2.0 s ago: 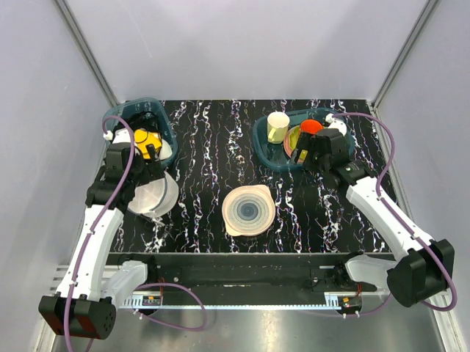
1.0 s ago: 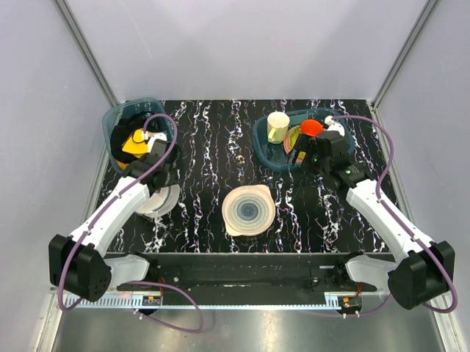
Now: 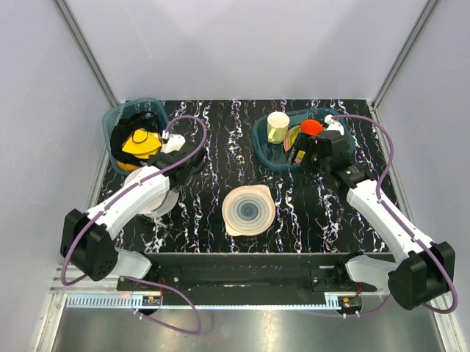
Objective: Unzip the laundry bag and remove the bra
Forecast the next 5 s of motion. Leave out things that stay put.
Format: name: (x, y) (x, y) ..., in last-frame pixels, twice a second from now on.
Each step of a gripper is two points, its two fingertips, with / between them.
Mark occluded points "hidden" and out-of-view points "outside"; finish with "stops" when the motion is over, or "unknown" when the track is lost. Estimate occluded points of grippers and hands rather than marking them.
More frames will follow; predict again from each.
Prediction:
white mesh laundry bag: (153, 192) (162, 187) (186, 173) (190, 170) (187, 171) (189, 165) (192, 164) (194, 167) stops
robot's left gripper: (154, 182)/(176, 181) (176, 174)/(176, 174) (190, 154)/(216, 153) (150, 178)/(174, 165) (161, 198)/(179, 183) (173, 182)/(181, 176) (184, 161)/(184, 161) (187, 168)/(187, 168) stops
robot's right gripper: (286, 155)/(309, 162) (285, 154)/(308, 161) (284, 155)/(306, 162) (282, 156)/(304, 162) (279, 157)/(301, 163) (279, 158)/(301, 164) (253, 161)/(273, 164) (212, 171)/(220, 171) (204, 182)/(212, 183) (198, 179)/(204, 180) (199, 180)/(202, 180)

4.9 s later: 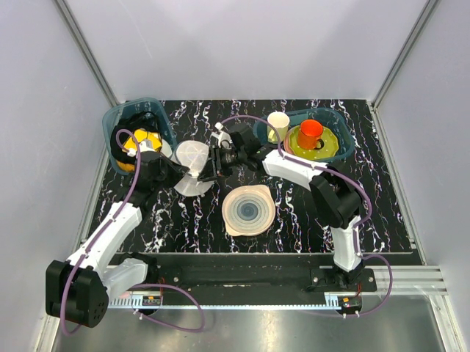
white mesh laundry bag: (194, 168) (195, 169) (210, 169) (214, 170) (217, 170) (219, 168) (226, 164) (230, 163) (227, 163) (221, 166) (221, 164)
robot's left gripper: (187, 168)/(187, 168) (187, 172)/(187, 172) (193, 166)/(193, 166) (184, 147)/(202, 140) (203, 193)/(217, 177) (213, 178)/(214, 177) (203, 160)/(203, 160) (195, 159)/(211, 147) (217, 181)/(228, 168) (221, 172)/(223, 171) (214, 157)/(215, 156)
robot's right gripper: (198, 180)/(202, 180) (208, 187)/(208, 187) (231, 183)/(231, 183) (226, 180)/(226, 180) (225, 180)/(225, 180) (226, 180)/(226, 180) (244, 175)/(244, 175) (233, 184)/(233, 184) (230, 181)/(230, 181) (230, 181)/(230, 181) (247, 170)/(247, 170)

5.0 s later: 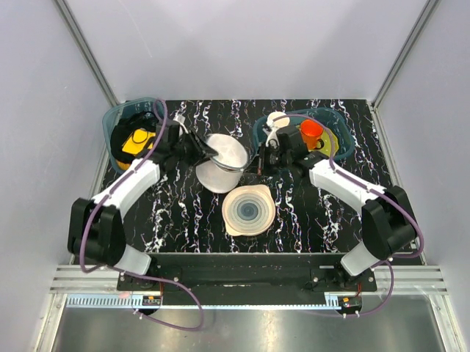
white mesh laundry bag: (222, 164) (229, 164) (229, 164) (228, 164) (239, 163) (238, 163) (238, 162) (234, 164) (224, 162) (219, 167) (218, 167)
robot's left gripper: (212, 157)/(216, 153) (206, 162)/(221, 151) (229, 170)/(231, 169) (218, 160)/(218, 160) (207, 156)/(223, 145) (222, 174)/(234, 163) (228, 162)/(228, 162) (221, 161)/(221, 161) (217, 159)/(217, 159) (201, 156)/(216, 148) (194, 160)/(206, 155)
robot's right gripper: (245, 173)/(245, 173) (239, 178)/(239, 178) (238, 177)/(238, 177) (255, 168)/(255, 168) (244, 170)/(244, 170) (243, 170)/(243, 170) (249, 173)/(249, 173) (260, 170)/(260, 170) (260, 172)/(274, 175) (259, 161)/(274, 163) (252, 160)/(268, 162)

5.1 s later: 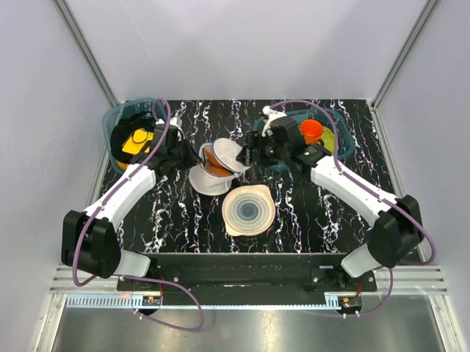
white mesh laundry bag: (218, 167) (219, 169) (220, 171) (220, 174) (226, 166) stops
orange bra: (217, 164) (219, 165) (221, 166) (220, 169) (226, 161) (228, 162) (229, 163) (230, 151) (215, 117) (164, 113) (149, 121)
robot's left gripper: (201, 160)/(202, 160) (206, 161)/(206, 161) (206, 162)/(206, 162) (200, 178)/(200, 178) (186, 158)/(203, 150) (214, 157)/(230, 150) (225, 159)/(237, 151) (234, 145)/(234, 145) (205, 110)/(205, 110) (140, 92)/(140, 92) (123, 94)/(123, 94)
robot's right gripper: (238, 159)/(255, 158) (216, 159)/(234, 154) (234, 164)/(234, 164) (248, 166)/(248, 166) (245, 165)/(245, 165) (243, 166)/(243, 166) (243, 167)/(243, 167) (244, 169)/(244, 169) stops

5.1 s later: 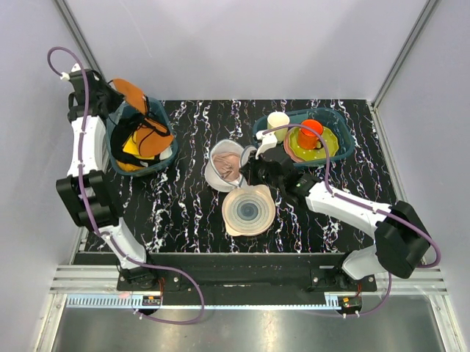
white mesh laundry bag: (227, 166) (227, 166) (227, 166) (228, 164) (228, 165) (228, 166) (228, 170) (229, 170) (230, 169) (227, 166) (223, 144)
pale pink bra: (227, 166) (227, 166) (227, 166) (228, 166) (229, 166) (230, 167) (231, 169) (232, 168) (233, 166) (230, 151) (224, 117)
robot's left gripper: (124, 96)/(124, 96) (130, 129)/(130, 129) (130, 134)/(135, 128) (126, 110)/(143, 96) (213, 144)/(227, 138) (230, 149)/(240, 143) (222, 170)/(235, 164) (225, 174)/(240, 170) (230, 167)/(230, 167) (230, 128)/(230, 128) (212, 89)/(212, 89)

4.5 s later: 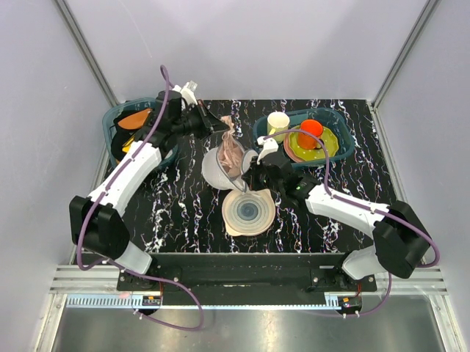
white mesh laundry bag: (227, 166) (223, 143) (218, 163) (216, 170) (218, 171) stops
pale pink bra: (230, 150) (223, 115) (215, 139) (215, 139) (216, 121) (169, 114) (132, 116) (135, 129) (136, 135) (134, 128) (133, 117)
robot's left gripper: (229, 127)/(229, 127) (210, 87)/(210, 87) (206, 122)/(206, 122) (225, 121)/(225, 121) (213, 91)/(213, 91) (156, 64)/(156, 64) (123, 72)/(123, 72) (131, 106)/(131, 106) (140, 131)/(140, 131) (135, 108)/(135, 108) (122, 76)/(122, 76)
robot's right gripper: (244, 177)/(244, 177) (242, 176)/(242, 176) (241, 171)/(241, 171) (231, 153)/(231, 153) (238, 169)/(238, 169) (240, 171)/(240, 171) stops

